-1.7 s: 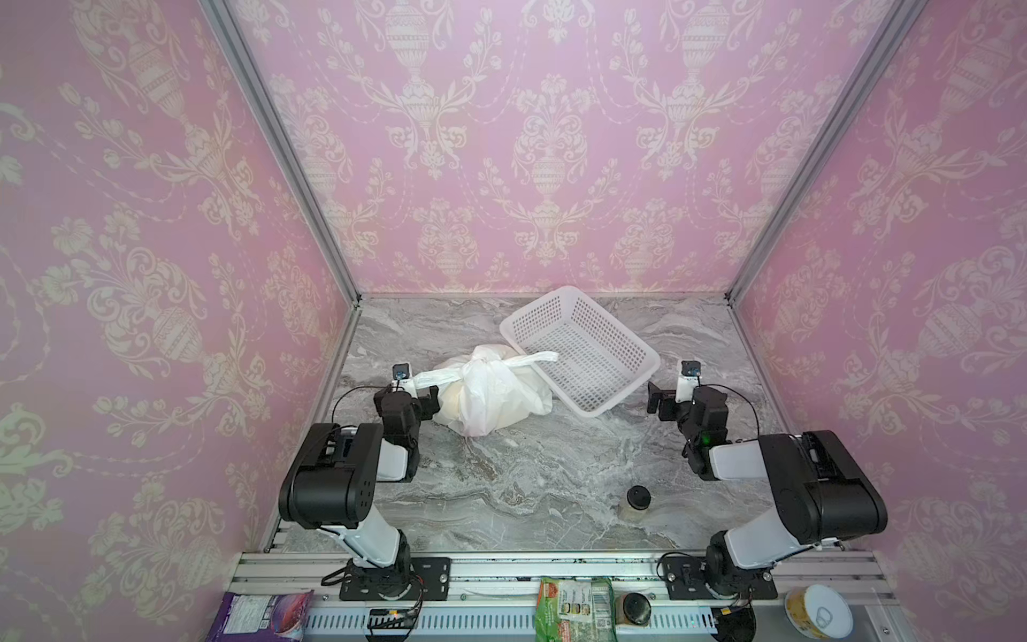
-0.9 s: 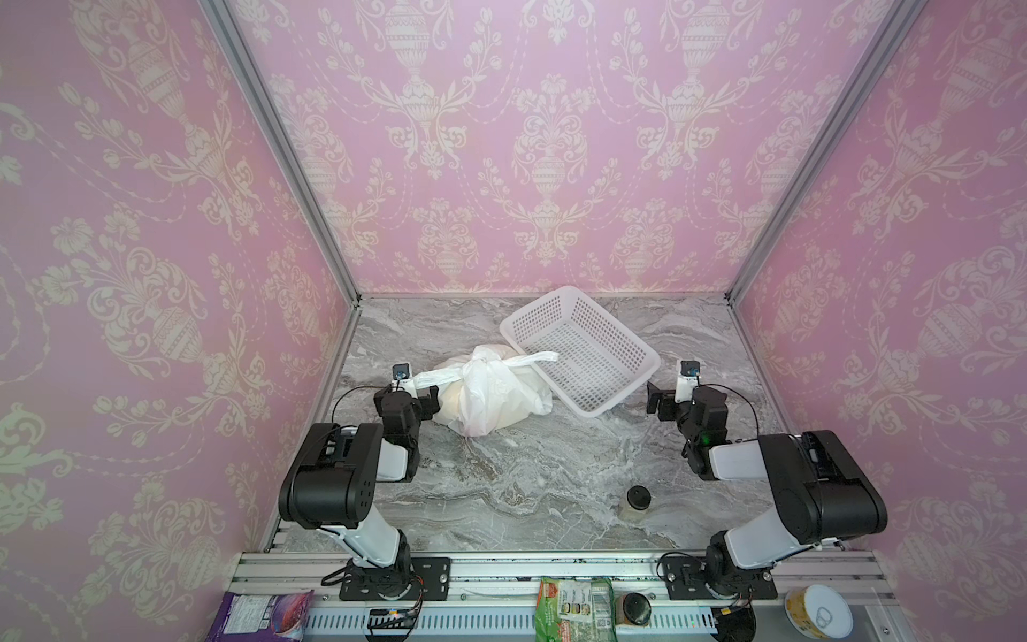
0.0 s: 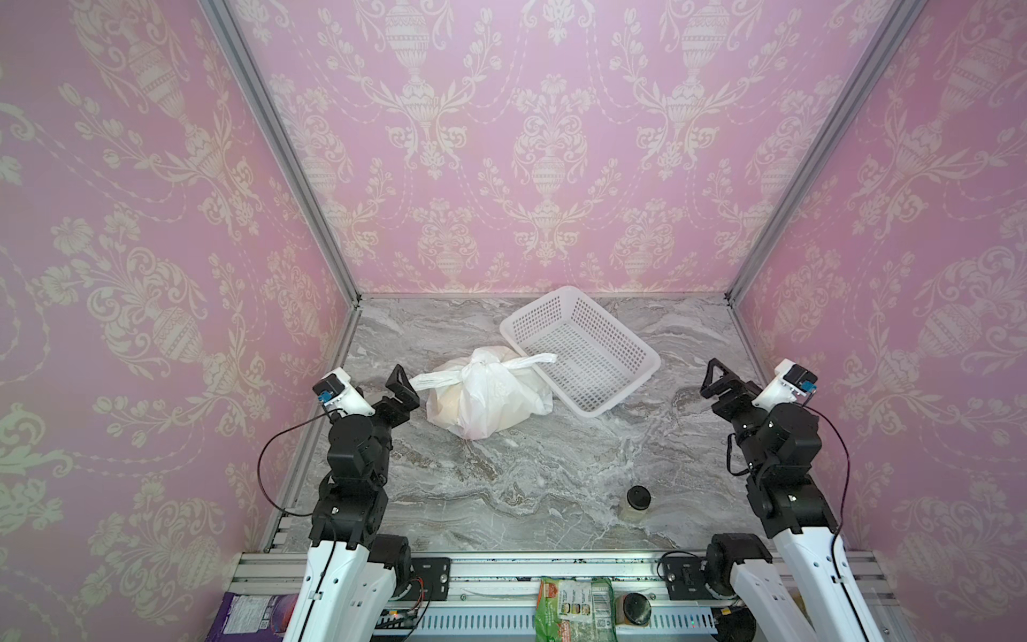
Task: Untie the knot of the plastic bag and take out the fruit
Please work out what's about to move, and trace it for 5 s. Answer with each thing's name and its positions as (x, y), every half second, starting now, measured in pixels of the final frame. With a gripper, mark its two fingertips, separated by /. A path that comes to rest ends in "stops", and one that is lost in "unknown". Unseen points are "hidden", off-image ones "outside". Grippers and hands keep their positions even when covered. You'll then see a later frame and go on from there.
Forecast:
white plastic bag: (486, 392) (484, 392) (481, 393) (476, 396) (477, 407) (496, 422) stops
robot's left gripper: (361, 389)/(400, 367) (377, 441)/(413, 419) (379, 431)/(414, 409) (382, 432)/(415, 412) (384, 433)/(416, 413) (406, 389)/(430, 376) (461, 418)/(488, 407) (481, 415)/(487, 413) (459, 404)/(459, 404) (438, 414)/(439, 414) (416, 418)/(442, 405)
robot's right gripper: (710, 361)/(743, 382) (613, 389)/(647, 386) (504, 414)/(538, 393) (466, 375)/(499, 359) (495, 385)/(495, 385) (527, 416)/(527, 416) (516, 420)/(516, 420) (513, 422)/(513, 422) (542, 430)/(543, 430) (561, 433)/(562, 432) (567, 431)/(598, 417)

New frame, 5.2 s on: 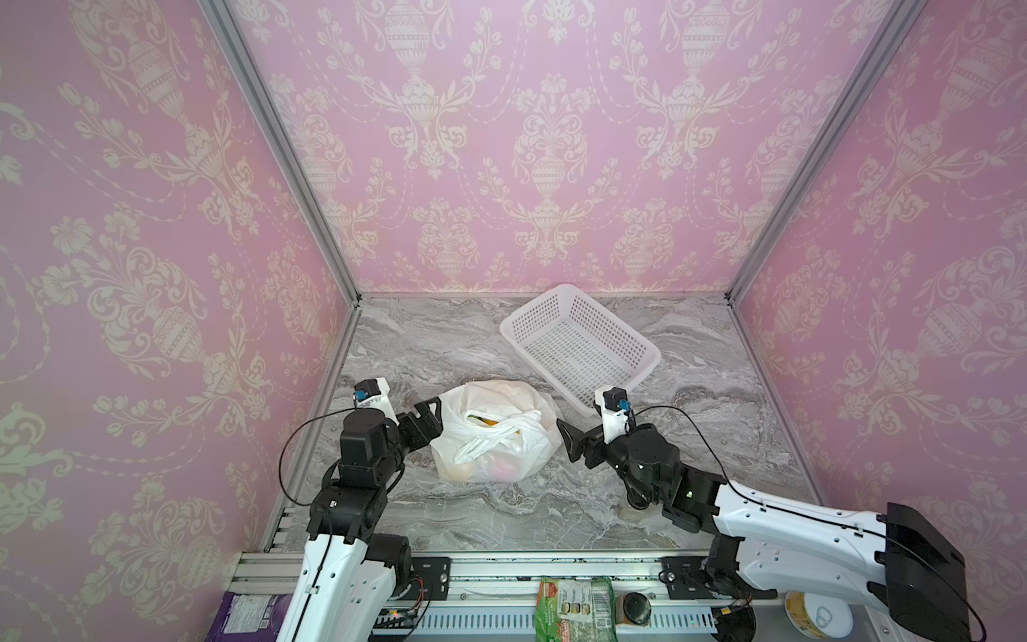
yellow mango: (486, 422) (486, 422) (483, 424) (483, 422) (492, 421) (505, 422) (508, 423) (509, 424) (508, 421) (509, 414) (505, 408)
robot's left gripper: (406, 416)/(439, 401) (439, 415)/(477, 411) (444, 429)/(484, 430) (455, 437)/(490, 430) (471, 424)/(475, 423) (445, 410)/(446, 410) (450, 411)/(451, 411) (454, 409)/(454, 409) (454, 408)/(454, 408) (450, 411)/(453, 410) (420, 393)/(466, 398)
robot's right gripper: (557, 422)/(592, 405) (512, 439)/(540, 417) (513, 438)/(529, 425) (519, 425)/(522, 423) (533, 432)/(535, 430) (567, 431)/(580, 426) (544, 442)/(577, 414) (520, 435)/(551, 399) (500, 415)/(530, 384) (545, 376)/(561, 369) (540, 380)/(557, 373)

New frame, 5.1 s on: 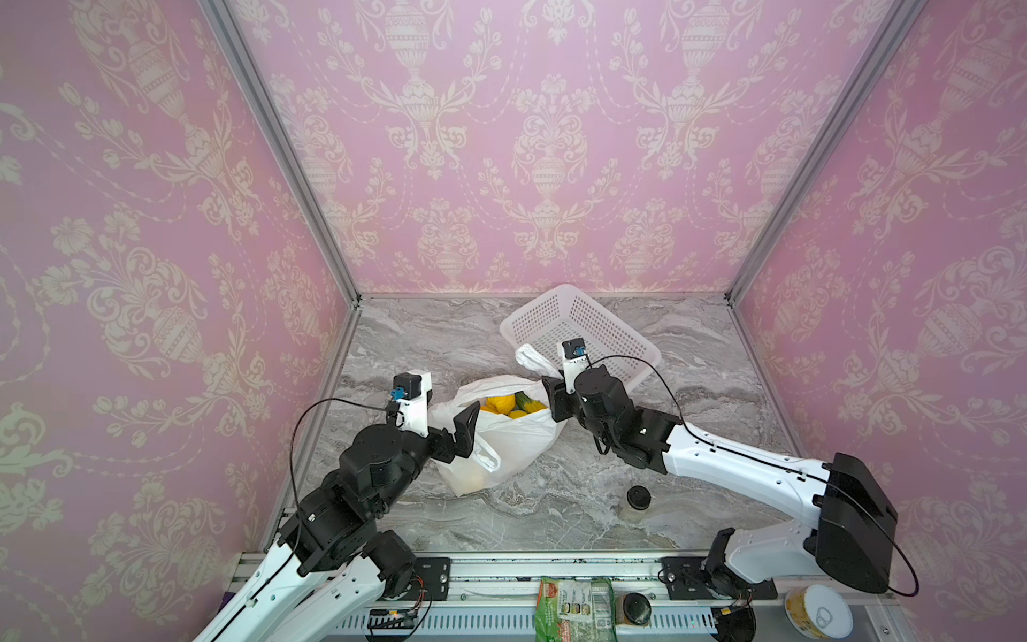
white plastic bag: (501, 429) (506, 413) (507, 410) (507, 413) (505, 414) (504, 415) (506, 420) (506, 422) (505, 421) (476, 383) (450, 354)
yellow mango: (504, 406) hidden hidden (497, 384) (499, 384) (502, 384) (502, 389) (502, 392) (502, 392) hidden hidden
robot's left gripper: (432, 393)/(478, 404) (448, 381)/(496, 398) (450, 393)/(497, 402) (466, 412)/(510, 420) (440, 412)/(490, 418) (476, 432)/(521, 438) (486, 424)/(487, 424) (467, 407)/(467, 407) (463, 407)/(464, 407) (424, 353)/(425, 353) (390, 267)/(390, 267)
robot's right gripper: (543, 378)/(558, 373) (549, 341)/(554, 341) (541, 337)/(543, 337) (542, 339)/(545, 339) (543, 338)/(545, 338) (541, 339)/(544, 339) (548, 353)/(554, 353) (552, 358)/(579, 357) (551, 331)/(569, 330) (536, 309)/(537, 309) (493, 248)/(493, 248)

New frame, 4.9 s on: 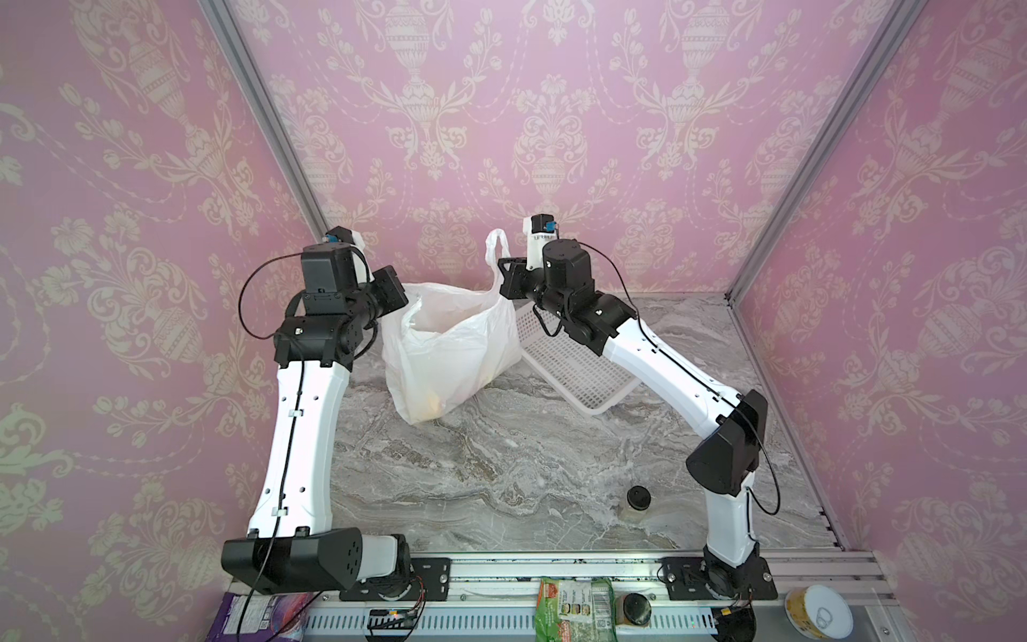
white plastic bag: (449, 345) (452, 380) (463, 387) (467, 387) (463, 388) (454, 395) (459, 396) (459, 395) (458, 388) (455, 360) (461, 358)
yellow mango: hidden (462, 379) (469, 385) (471, 383) (472, 381) (473, 380) (473, 384) (476, 383) (482, 387) (486, 382) (479, 369)
robot's left gripper: (395, 281)/(396, 281) (403, 359)/(403, 359) (440, 402)/(441, 402) (451, 406)/(451, 406) (444, 409)/(449, 408) (401, 346)/(443, 341) (445, 356)/(483, 372) (433, 360)/(456, 373) (438, 332)/(439, 333) (424, 268)/(425, 268) (452, 311)/(453, 311)
robot's right gripper: (501, 260)/(501, 260) (499, 307)/(500, 307) (521, 339)/(554, 339) (500, 401)/(533, 406) (483, 392)/(510, 398) (497, 410)/(519, 414) (498, 410)/(517, 413) (501, 409)/(519, 412) (507, 402)/(531, 406) (512, 395)/(542, 396) (511, 402)/(543, 395)

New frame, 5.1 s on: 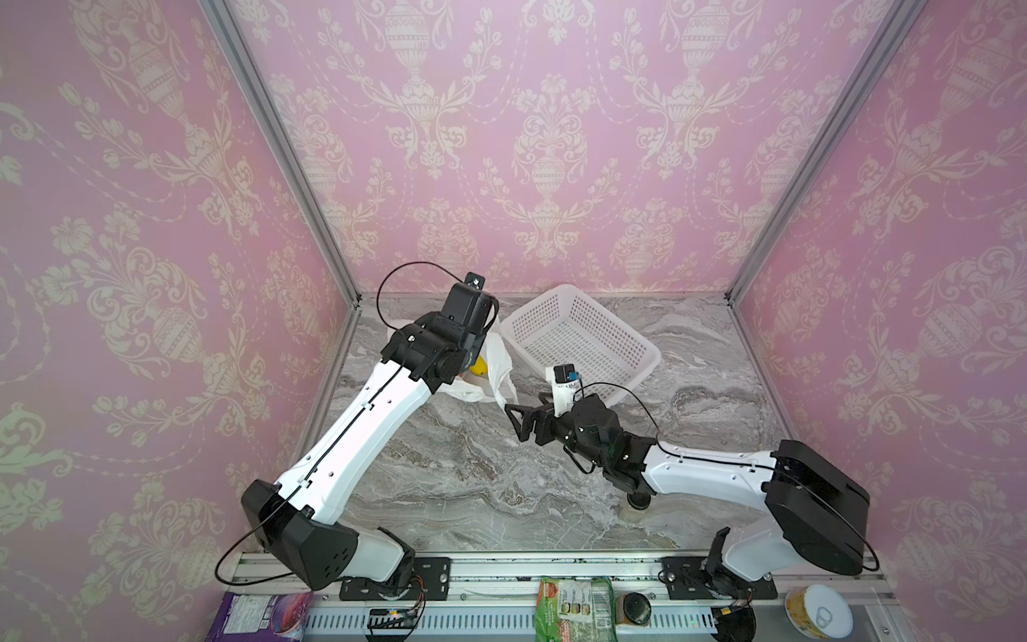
white plastic bag: (462, 360) (461, 364) (459, 374) (461, 377) (461, 377) (462, 377) (460, 373) (459, 374) (457, 373) (457, 373) (468, 386)
robot's left gripper: (451, 328)/(451, 329) (463, 356)/(464, 356) (470, 371)/(471, 371) (481, 374)/(482, 374) (471, 370)/(474, 371) (437, 365)/(475, 373) (427, 367)/(467, 372) (445, 374)/(446, 374) stops
robot's right gripper: (506, 407)/(537, 396) (502, 400)/(536, 388) (555, 399)/(568, 395) (529, 427)/(549, 409) (472, 421)/(494, 410) (439, 401)/(464, 392) (436, 385)/(457, 382) (463, 387)/(489, 384) (446, 371)/(479, 363) (447, 387)/(479, 378) (472, 413)/(492, 408)

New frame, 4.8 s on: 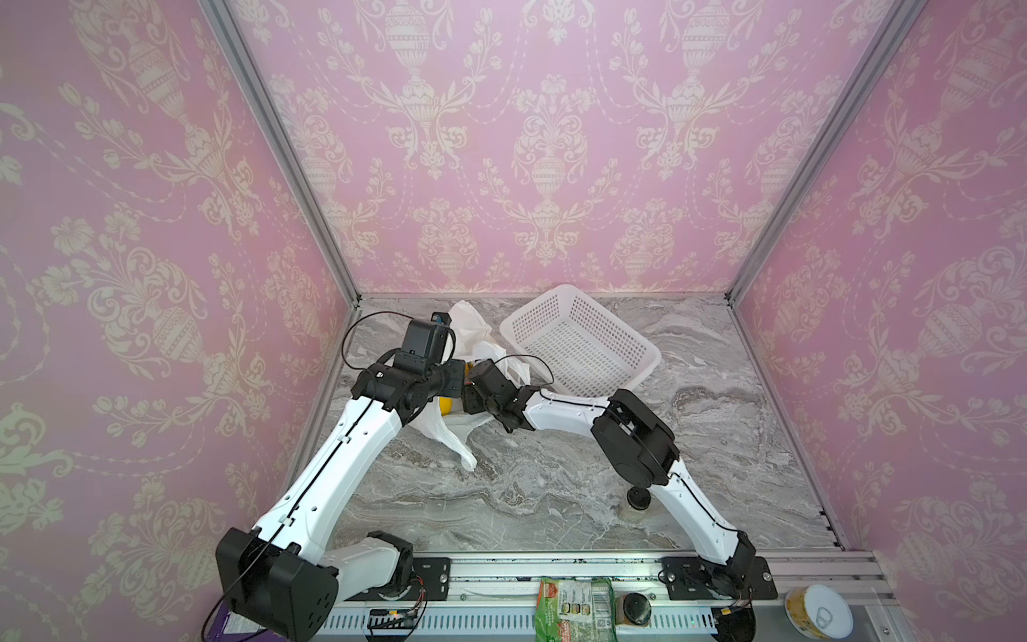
white plastic bag: (459, 376) (481, 401) (487, 419) (486, 427) (485, 425) (486, 417) (492, 422) (497, 425) stops
red fruit: hidden (483, 451) (483, 455) (469, 451) (463, 442) (473, 445) (532, 422) hidden hidden hidden hidden
yellow mango: (472, 368) hidden (475, 427) (485, 422) (482, 422) (470, 424) (476, 431) (481, 434) stops
round orange fruit: (441, 404) (443, 422) (456, 448) hidden hidden (454, 457) (469, 461) (478, 463) stops
robot's left gripper: (449, 372)/(450, 372) (444, 394)/(444, 394) (464, 419)/(465, 419) (422, 410)/(467, 412) (417, 431)/(459, 424) (443, 422)/(444, 422) (466, 429)/(467, 429) (472, 432)/(472, 432) stops
robot's right gripper: (461, 392)/(482, 387) (470, 454)/(490, 447) (470, 461)/(490, 449) (450, 460)/(469, 445) (421, 456)/(440, 442) (456, 450)/(475, 439) (498, 450)/(513, 429) (586, 343)/(608, 339) (582, 351)/(603, 351) (588, 370)/(617, 371) (585, 381)/(620, 381)

